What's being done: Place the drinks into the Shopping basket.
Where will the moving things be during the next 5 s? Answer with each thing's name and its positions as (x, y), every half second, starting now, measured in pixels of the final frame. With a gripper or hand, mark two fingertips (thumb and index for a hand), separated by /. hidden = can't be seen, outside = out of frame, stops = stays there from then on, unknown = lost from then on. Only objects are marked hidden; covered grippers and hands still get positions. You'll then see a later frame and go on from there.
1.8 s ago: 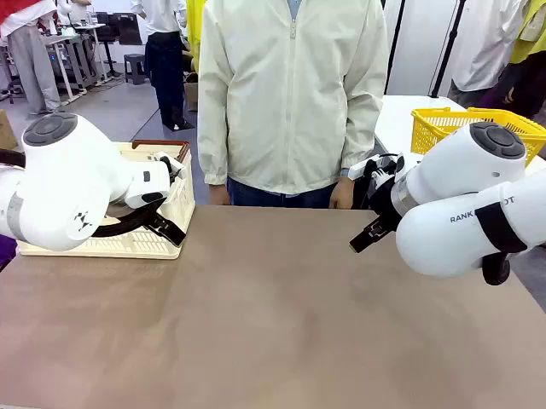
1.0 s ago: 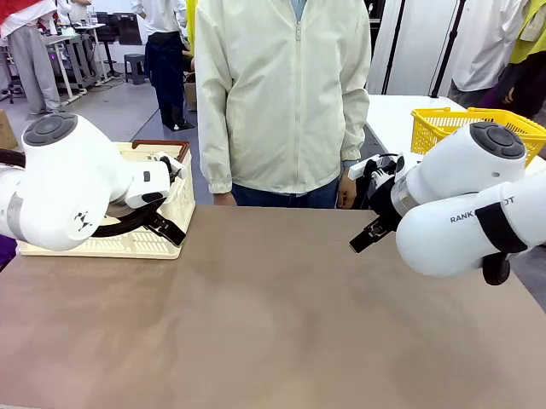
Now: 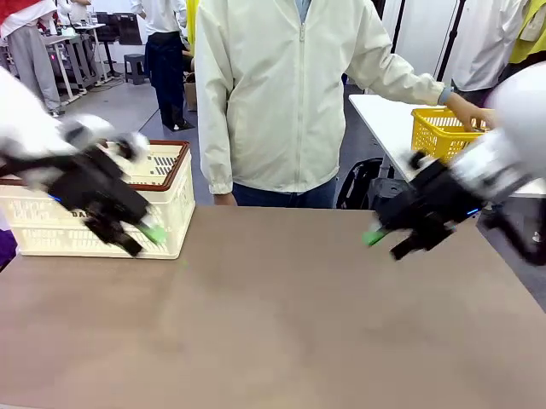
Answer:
blue drink can: hidden hidden (441, 127) (360, 127) (283, 163) (300, 198) (341, 245) (383, 293) (399, 312) stops
hand on the left: (236, 216)/(229, 225) (239, 215)/(231, 224) (261, 201)/(255, 211) (286, 168)/(284, 181) (285, 158)/(286, 177) (306, 188)/(306, 216) (348, 234)/(347, 266) (390, 281)/(387, 317) (407, 298)/(404, 339) (384, 266)/(379, 300) (343, 215)/(338, 232)
hand on the right: (469, 130)/(488, 130) (459, 131)/(476, 128) (434, 120)/(451, 117) (359, 116)/(370, 124) (305, 158)/(307, 176) (345, 204)/(351, 208) outside outside outside outside outside
robot's left gripper: (169, 251)/(149, 260) outside outside outside stops
robot's right gripper: (389, 261)/(360, 248) outside outside outside outside outside outside outside outside outside outside

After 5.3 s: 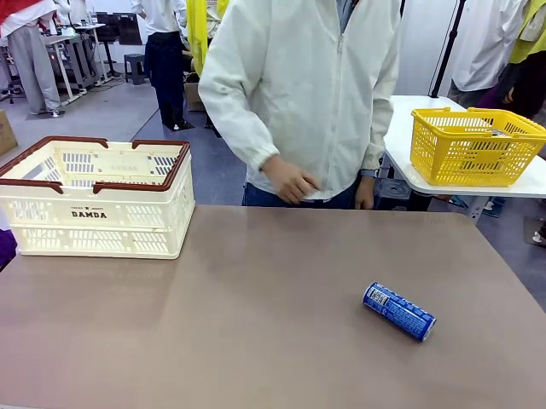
green drink can: hidden hidden hidden hidden hidden hidden hidden hidden (439, 94) (328, 140) (304, 135)
hand on the left: (319, 184)/(314, 192) (243, 199)/(238, 204) (224, 205)/(218, 213) (216, 209)/(210, 218) (216, 209)/(210, 218) (230, 212)/(224, 222) (248, 209)/(241, 218) (247, 204)/(240, 211) (268, 193)/(262, 203) (310, 143)/(312, 164) (308, 133)/(312, 147)
hand on the right: (357, 207)/(363, 212) (350, 208)/(357, 214) (327, 206)/(335, 211) (324, 207)/(332, 213) (333, 201)/(335, 208) (438, 115)/(451, 117) (456, 129)/(473, 130) (459, 114)/(478, 114) (432, 85)/(450, 81) (329, 130)/(334, 138) (307, 117)/(308, 137)
robot's right gripper: outside outside outside outside (480, 268)/(437, 251) (444, 278)/(399, 270) (431, 285)/(395, 287) (431, 297)/(422, 322) (424, 292)/(413, 316) (412, 293)/(399, 315) (403, 314)/(392, 333)

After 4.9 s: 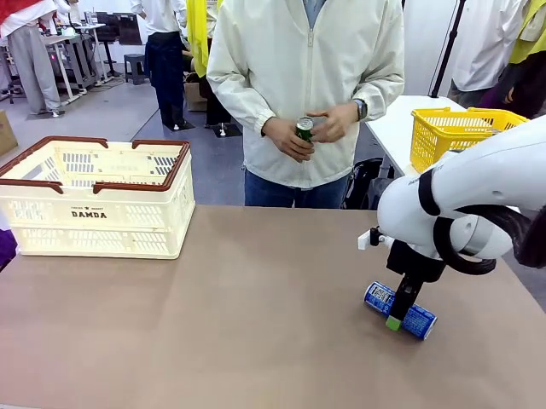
blue drink can: (400, 310) (403, 312) (384, 299) (365, 287) (346, 274) (327, 261) (309, 253) (292, 259) (275, 266) (266, 273) (267, 280)
green drink can: (304, 138) (305, 123) (265, 154) (225, 184) (186, 215) (146, 246) (114, 271) stops
hand on the left: (306, 134)/(313, 148) (315, 128)/(306, 143) (276, 156)/(262, 170) (237, 183)/(218, 196) (198, 211)/(175, 223) (158, 239)/(131, 250) (133, 257)/(104, 267) (164, 237)/(143, 246) (195, 217)/(183, 226) (213, 206)/(206, 215) (211, 207)/(204, 217)
hand on the right: (307, 114)/(311, 133) (305, 128)/(293, 152) outside outside outside outside outside outside outside outside outside
robot's right gripper: (405, 308)/(392, 329) (406, 322)/(396, 337) (429, 304)/(412, 311) (447, 290)/(423, 293) (400, 283)/(377, 277) (313, 274)/(290, 265) (313, 270)/(291, 261) (301, 270)/(279, 263) (263, 289)/(241, 284) (262, 289)/(240, 284) (266, 304)/(242, 300)

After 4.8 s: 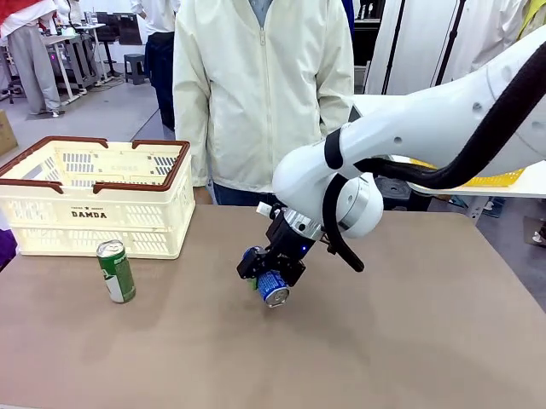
blue drink can: (267, 277) (267, 285) (266, 291) stops
hand on the left: (212, 207)/(205, 216) (209, 208)/(203, 217) (212, 209)/(205, 219) (226, 213)/(218, 222) (248, 213)/(241, 223) (264, 209)/(257, 219) (260, 209)/(253, 219) (255, 209)/(248, 218) (253, 209)/(246, 218) stops
robot's left gripper: outside outside outside outside outside outside outside outside outside (201, 225)/(151, 254) (261, 251)/(211, 274)
robot's right gripper: (265, 297)/(242, 292) (268, 306)/(244, 302) (271, 302)/(245, 299) (277, 298)/(242, 293) (294, 278)/(260, 269) (387, 253)/(368, 219) (539, 239)/outside (531, 243)/outside stops

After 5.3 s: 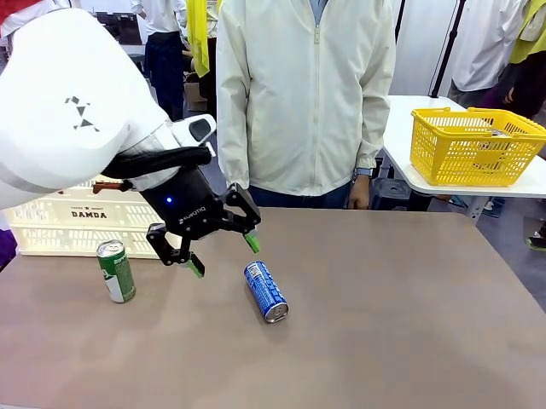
blue drink can: (266, 292) (266, 292) (266, 292) (266, 292) (266, 292) (266, 292) (266, 293) (266, 279) (199, 228) (98, 164) (53, 131)
blue and white Pocari can: (490, 151) (490, 151) (490, 151) (490, 151) (487, 147) (472, 138) (480, 107) (469, 155) (461, 215) (473, 238) (473, 238)
hand on the left: (251, 209)/(244, 218) (251, 210)/(244, 219) (251, 210)/(244, 220) outside outside outside outside outside outside (242, 202)/(235, 208) (236, 204)/(229, 211)
hand on the right: (349, 207)/(357, 212) (393, 165)/(404, 167) (437, 123)/(451, 122) (479, 129)/(499, 128) (482, 136)/(503, 136) (472, 133)/(488, 127) (481, 104)/(496, 94) (464, 152)/(485, 144) (446, 208)/(482, 200) (423, 221)/(465, 214) (329, 203)/(337, 209)
robot's left gripper: (256, 248)/(206, 270) (295, 263)/(251, 260) (299, 259)/(257, 265) (287, 248)/(253, 266) (287, 280)/(248, 293) (283, 302)/(243, 313) (280, 303)/(252, 311) (278, 298)/(256, 304) (252, 237)/(225, 243) (102, 174)/(75, 180) (77, 141)/(53, 154)
robot's right gripper: (534, 242)/outside (534, 242)/outside (535, 242)/outside (535, 242)/outside (535, 242)/outside (535, 242)/outside (535, 242)/outside (535, 242)/outside (535, 242)/outside outside outside

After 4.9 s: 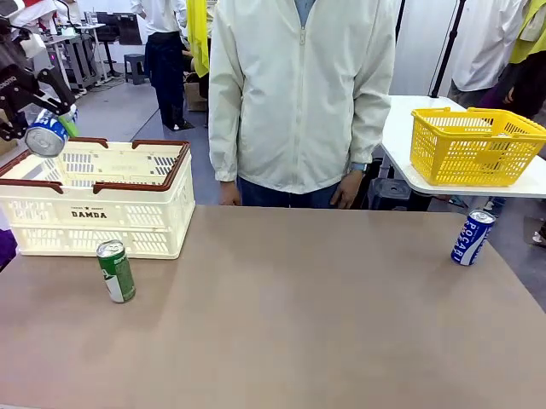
blue drink can: (52, 130) (56, 139) (98, 150) (113, 165) (117, 183) (119, 203) (125, 210) (134, 210) (146, 210) (156, 210) (158, 210)
hand on the left: (239, 204)/(232, 210) (224, 205)/(218, 214) (217, 207)/(210, 215) (213, 208)/(206, 218) (223, 209)/(216, 219) (235, 210)/(229, 219) (258, 208)/(251, 217) (257, 206)/(250, 214) (241, 208)/(234, 216) (225, 211)/(218, 220) (237, 211)/(229, 220)
hand on the right: (332, 203)/(340, 209) (317, 205)/(325, 212) (317, 205)/(324, 212) (319, 207)/(326, 215) (329, 208)/(337, 215) (342, 207)/(350, 214) (359, 210)/(366, 217) (362, 211)/(370, 219) (341, 210)/(349, 218) (327, 208)/(335, 216) (340, 209)/(348, 217)
robot's left gripper: (76, 140)/(52, 153) (81, 149)/(56, 160) (117, 155)/(97, 159) (128, 175)/(110, 178) (135, 199)/(116, 202) (136, 208)/(117, 211) (141, 200)/(109, 204) (133, 172)/(99, 176) (66, 71)/(35, 96) outside outside

